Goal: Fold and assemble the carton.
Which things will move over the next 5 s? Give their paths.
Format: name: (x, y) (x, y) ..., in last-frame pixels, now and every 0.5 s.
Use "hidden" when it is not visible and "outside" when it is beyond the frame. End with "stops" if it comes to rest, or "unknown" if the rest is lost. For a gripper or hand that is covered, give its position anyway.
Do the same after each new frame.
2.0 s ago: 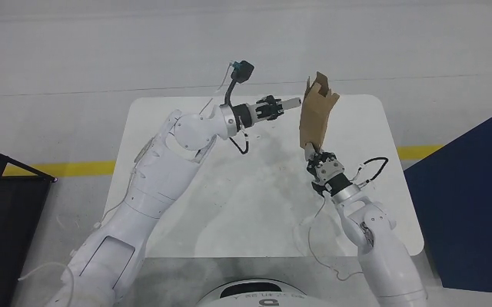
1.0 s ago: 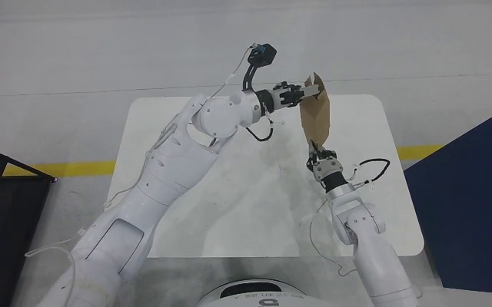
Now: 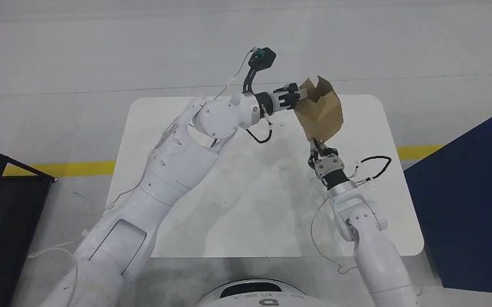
brown cardboard carton: (319, 111) (316, 110) (314, 109) (321, 108) (327, 107) (328, 108) (284, 140) (283, 139) (281, 139) (279, 139) (276, 139)
robot's left gripper: (303, 93) (294, 93) (293, 96) (294, 103) (269, 88) (246, 92) (246, 92) (244, 99) (252, 111) (266, 122) (266, 121)
robot's right gripper: (314, 143) (317, 142) (317, 142) (318, 142) (318, 142) (318, 141) (292, 169) (290, 173) (284, 175) (282, 173) (280, 172)

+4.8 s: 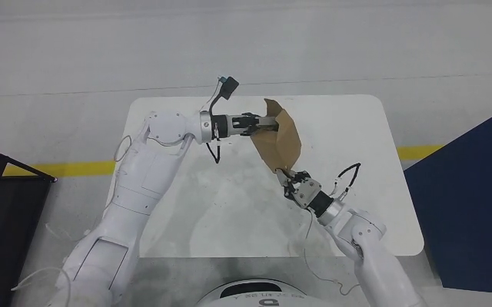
robot's left gripper: (266, 123) (259, 116) (257, 112) (268, 116) (269, 116) (268, 124) (240, 94) (267, 97) (271, 111) (267, 112) (260, 115)

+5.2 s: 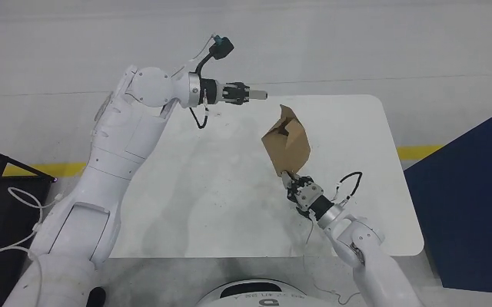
brown cardboard carton: (287, 143) (290, 141) (297, 141) (297, 140) (297, 139) (298, 138) (301, 136) (305, 135) stops
robot's left gripper: (251, 94) (237, 76) (245, 76) (266, 92) (243, 88) (249, 109) (257, 113) (274, 116) (283, 120) (285, 122) (278, 128)
robot's right gripper: (286, 176) (294, 172) (302, 168) (299, 168) (312, 165) (314, 161) stops

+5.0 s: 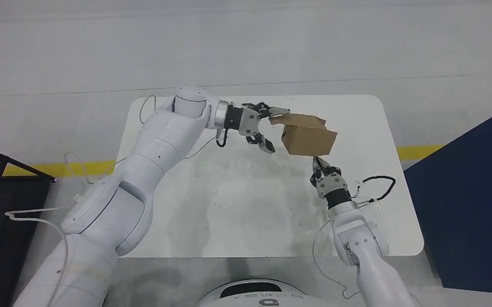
robot's left gripper: (278, 128) (282, 128) (284, 131) (281, 130) (286, 138) (281, 127) (283, 131) (281, 135) (275, 117) (287, 113) (292, 119)
robot's right gripper: (318, 161) (319, 163) (319, 163) (321, 162) (319, 161) (324, 161) (315, 162) (312, 164) (311, 164) (300, 170) (298, 172)

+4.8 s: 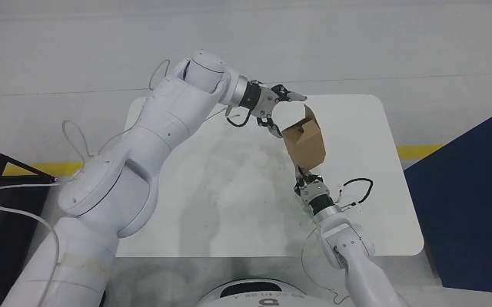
robot's left gripper: (291, 114) (291, 120) (289, 125) (284, 116) (294, 94) (299, 101) (305, 109) (308, 115) (305, 120) (300, 123) (294, 120)

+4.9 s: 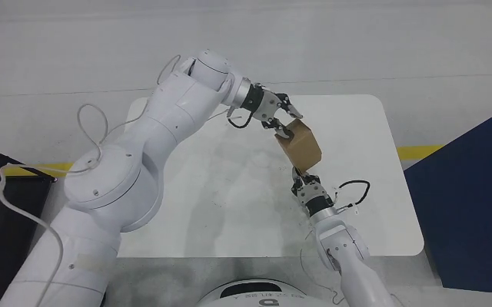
brown cardboard carton: (299, 145) (297, 144) (294, 143) (296, 142) (296, 142) (294, 142) (295, 141) (299, 139) (292, 137) (284, 135) (279, 133)
robot's left gripper: (295, 121) (292, 122) (282, 120) (280, 125) (278, 135) (277, 138) (279, 142) (267, 127) (245, 119) (246, 137) (252, 147)
robot's right gripper: (298, 172) (297, 170) (296, 170) (298, 170) (297, 168) (297, 168) (297, 166) (297, 165) (300, 162) (293, 155) (289, 155)

